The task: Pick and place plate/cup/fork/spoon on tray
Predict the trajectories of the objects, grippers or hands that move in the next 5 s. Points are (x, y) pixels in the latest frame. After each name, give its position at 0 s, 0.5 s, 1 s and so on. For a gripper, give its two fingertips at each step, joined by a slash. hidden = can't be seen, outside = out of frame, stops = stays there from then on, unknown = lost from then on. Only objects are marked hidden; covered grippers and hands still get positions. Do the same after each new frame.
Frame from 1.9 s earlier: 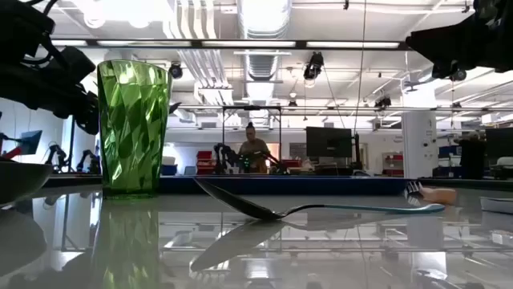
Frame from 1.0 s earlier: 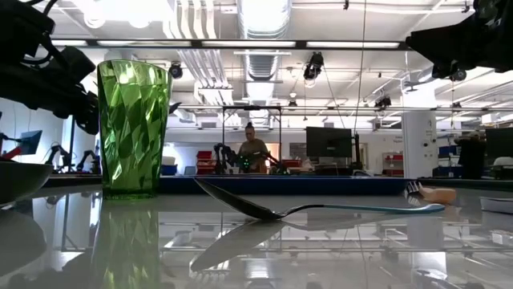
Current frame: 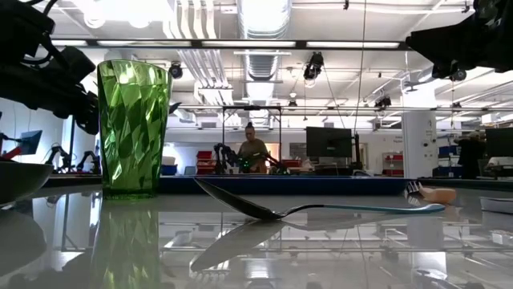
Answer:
robot's left gripper: (108, 113)/(108, 113) (108, 113)/(108, 113) (108, 113)/(108, 113) (108, 113)/(108, 113) (144, 63)/(144, 63) outside outside outside outside outside outside
robot's right gripper: (401, 37)/(399, 40) (401, 37)/(399, 40) (402, 34)/(399, 41) (402, 34)/(399, 40) (399, 38)/(397, 45) (399, 45)/(397, 51) stops

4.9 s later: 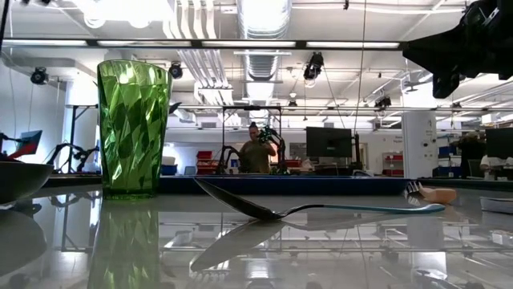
dark round plate: (16, 181) (16, 181) (16, 181) (16, 181) (16, 181) (16, 181) (14, 178) (17, 157) (73, 76) (128, 32) (244, 26)
robot's right gripper: (399, 46)/(397, 51) (399, 46)/(397, 51) (400, 56)/(398, 61) (401, 66)/(398, 70) stops

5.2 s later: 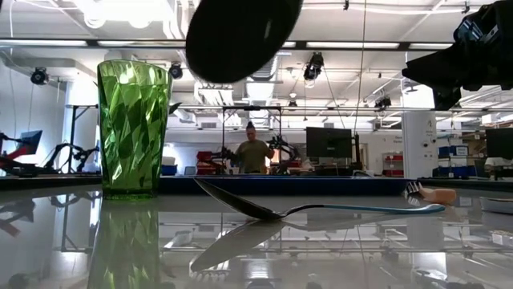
dark round plate: (244, 26) (224, 100) (231, 134) (225, 148) (224, 156) (224, 159) (224, 159) (224, 165) (236, 169) (235, 172) (232, 172)
robot's left gripper: outside (241, 64)/(241, 64) (252, 94)/(252, 94) (249, 114)/(249, 114) (249, 128)/(249, 128) (247, 135)/(247, 135) (247, 135)/(247, 135) (247, 135)/(248, 135) (244, 136)/(250, 135) (253, 86)/(257, 83) outside
robot's right gripper: (401, 66)/(399, 70) (401, 66)/(399, 70) (401, 66)/(399, 70) (401, 66)/(399, 70) (401, 66)/(399, 71) (401, 66)/(399, 71) (401, 66)/(399, 71) (401, 66)/(399, 71) (401, 66)/(399, 71) (402, 77)/(401, 83) (359, 86)/(360, 86)

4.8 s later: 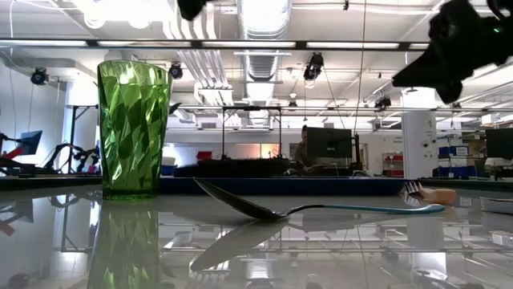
green translucent cup: (133, 129) (133, 129) (133, 129) (133, 129) (133, 129) (133, 129) (133, 129) (133, 129) (133, 129) (142, 122) (157, 110)
robot's right gripper: (385, 80)/(385, 82) (325, 114)/(325, 114) (271, 138)/(271, 138) (266, 152)/(266, 152) (277, 84)/(277, 84) (290, 17)/(290, 17) (224, 4)/(224, 4) (166, 13)/(167, 14) (149, 12)/(154, 26) (148, 35)/(153, 45) (152, 40)/(152, 41)

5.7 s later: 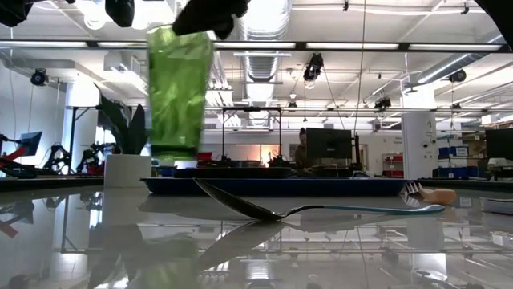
green translucent cup: (178, 92) (236, 109) (295, 125) (316, 143) (315, 149) stops
robot's right gripper: (181, 3)/(181, 3) (259, 26)/(259, 26) (305, 83)/(305, 83) (303, 105)/(303, 105) (301, 109)/(301, 109) (303, 115)/(303, 115) (300, 111)/(303, 112) (300, 68)/(306, 73) (300, 38)/(307, 48) (374, 96)/(388, 100) (377, 125)/(397, 126)

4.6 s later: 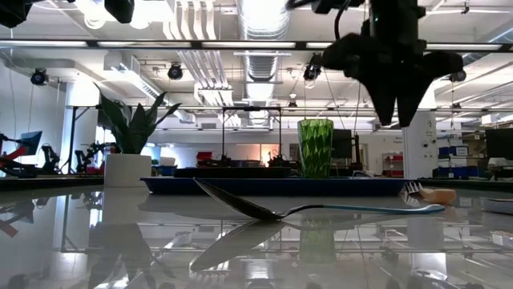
fork with wooden handle: (431, 193) (431, 193) (431, 193) (435, 194) (453, 194) (462, 194) (465, 193) (468, 193) (468, 193) (470, 193) (475, 193)
robot's right gripper: (375, 106)/(391, 108) (377, 121)/(398, 122) (396, 141)/(420, 145) (403, 166)/(427, 171) (414, 180)/(429, 181) (436, 177)/(439, 177) (445, 135)/(449, 135) (447, 129)/(448, 129) (450, 146)/(458, 146) (429, 171)/(455, 174) (456, 190)/(464, 190)

